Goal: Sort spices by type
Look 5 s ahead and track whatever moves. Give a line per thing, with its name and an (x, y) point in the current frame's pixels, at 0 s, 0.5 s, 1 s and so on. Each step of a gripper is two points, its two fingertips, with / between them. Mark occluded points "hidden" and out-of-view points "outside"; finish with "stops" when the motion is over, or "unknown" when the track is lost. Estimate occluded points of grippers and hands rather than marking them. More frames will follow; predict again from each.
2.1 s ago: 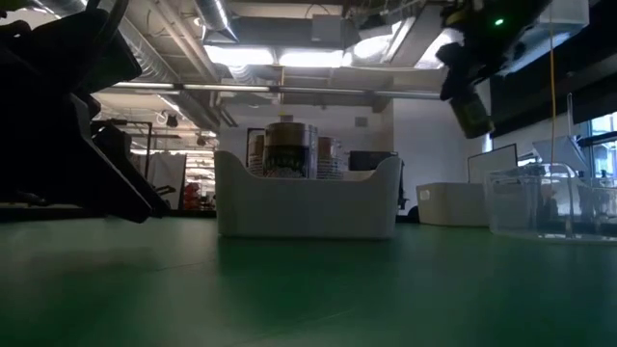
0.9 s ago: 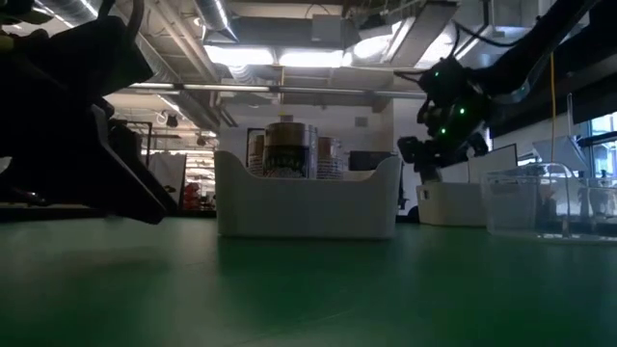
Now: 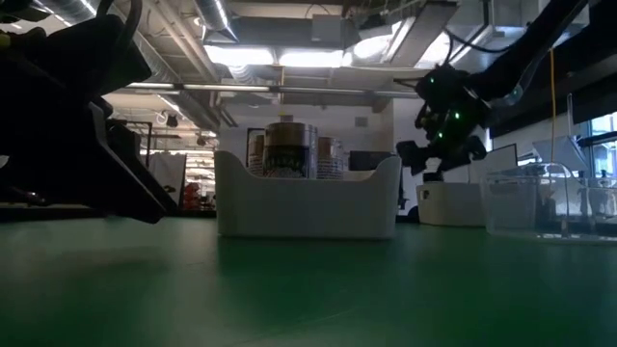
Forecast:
robot's left gripper: (175, 213)/(163, 218) (175, 212)/(164, 218) (183, 185)/(165, 190) (129, 114)/(102, 108) (41, 126)/(8, 131) (9, 156)/outside outside outside outside outside outside
robot's right gripper: (412, 173)/(436, 171) (394, 109)/(415, 106) (362, 78)/(376, 81) (380, 89)/(387, 95) (383, 105)/(391, 110) (382, 104)/(391, 109) stops

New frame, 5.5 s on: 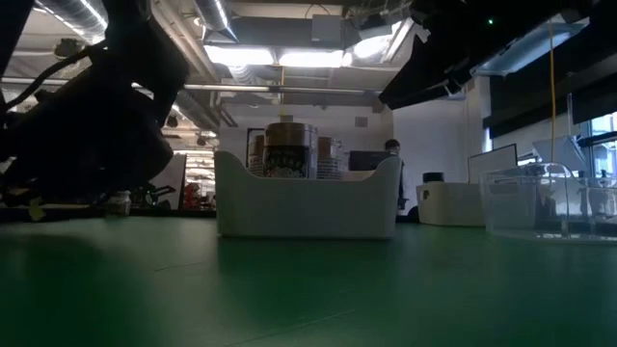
small glass saffron jar: hidden hidden hidden (5, 183) (2, 160) (0, 198) (1, 200) (1, 200) (1, 200) (3, 201) (13, 201)
robot's left gripper: outside outside outside outside outside outside outside (41, 182)/outside (45, 79)/outside outside outside
robot's right gripper: (380, 100)/(390, 107) (380, 101)/(390, 108) (380, 101)/(390, 108) (379, 100)/(389, 107) (379, 99)/(389, 107) (380, 101)/(390, 108) (380, 101)/(390, 108) (380, 100)/(389, 108) (369, 89)/(375, 103) (291, 42)/(291, 76) (136, 20)/(165, 67)

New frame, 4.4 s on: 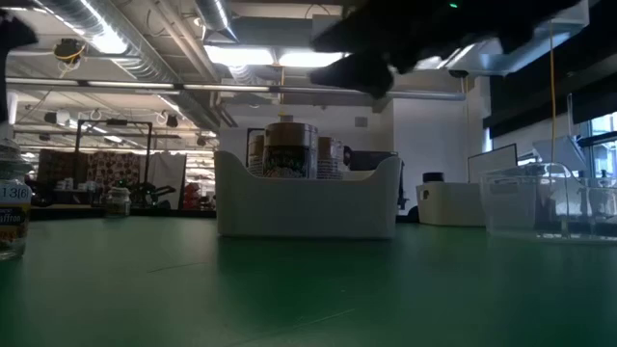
small glass saffron jar: (1, 200) (11, 201) (66, 204) (113, 205) (121, 204) (118, 206) (180, 66) (309, 27) (438, 85) (490, 136) (514, 174)
robot's left gripper: outside outside (60, 195)/(12, 180) (100, 234)/(69, 234) (108, 230)/(80, 229) (108, 229)/(80, 228) (93, 231)/(60, 229) (83, 232)/(45, 228) (88, 232)/(53, 228) stops
robot's right gripper: (312, 47)/(310, 79) (172, 15)/(192, 61) (82, 79)/(127, 113) (88, 105)/(130, 134) (88, 171)/(133, 180) (100, 176)/(126, 180) (155, 16)/(173, 41) outside/(297, 1) (431, 70)/(435, 80) (484, 120)/(493, 124) (498, 159)/(510, 162)

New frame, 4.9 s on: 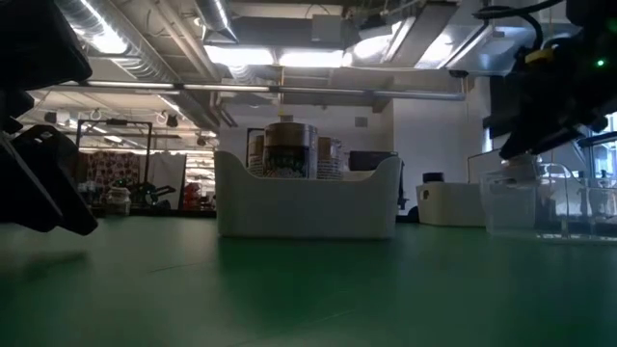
small glass saffron jar: (517, 173) (501, 174) (518, 179) (543, 197) (550, 209) (545, 209) stops
clear plastic bin: (559, 204) (552, 204) stops
robot's left gripper: (91, 230)/(57, 227) (91, 230)/(58, 226) (91, 230)/(59, 226) (91, 230)/(58, 226) (91, 230)/(58, 226) (92, 230)/(59, 226) (92, 230)/(61, 226) (123, 225)/(101, 225) (201, 182)/(187, 180) (230, 153)/(215, 150) (230, 152)/(215, 149)
robot's right gripper: (501, 156)/(513, 158) (484, 159)/(495, 164) (498, 165)/(509, 167) (521, 184)/(536, 184) (530, 202)/(549, 201) (526, 179)/(548, 178) (510, 111)/(521, 124) (505, 44)/(495, 84) outside outside outside

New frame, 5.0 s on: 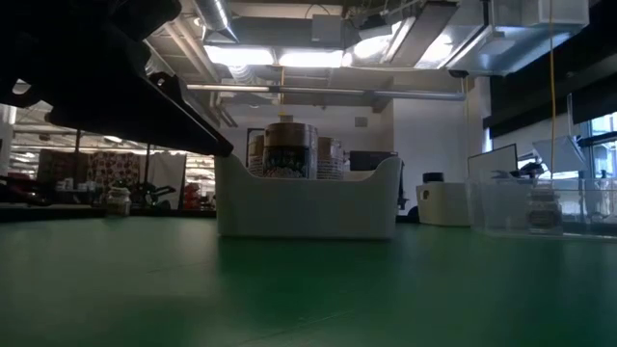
small glass spice jar: hidden hidden hidden hidden hidden (561, 94) (539, 107) (527, 142) (519, 180) (512, 204) (512, 207)
robot's left gripper: (230, 152)/(215, 149) (229, 152)/(215, 149) (229, 152)/(215, 149) (229, 152)/(215, 149) (229, 152)/(215, 149) (227, 155)/(210, 151) (224, 156)/(206, 151) stops
robot's right gripper: outside outside outside outside outside (614, 78)/(610, 79) (515, 102)/(517, 100) (526, 140)/(531, 134) (510, 188)/(517, 181) (500, 204)/(509, 196) (495, 205)/(508, 193)

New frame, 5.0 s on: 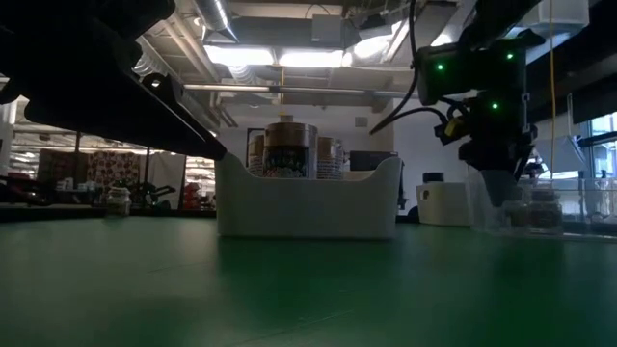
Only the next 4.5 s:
robot's right gripper: (495, 205)/(508, 193) (491, 158)/(504, 145) (554, 51)/(561, 76) outside outside outside outside outside outside outside

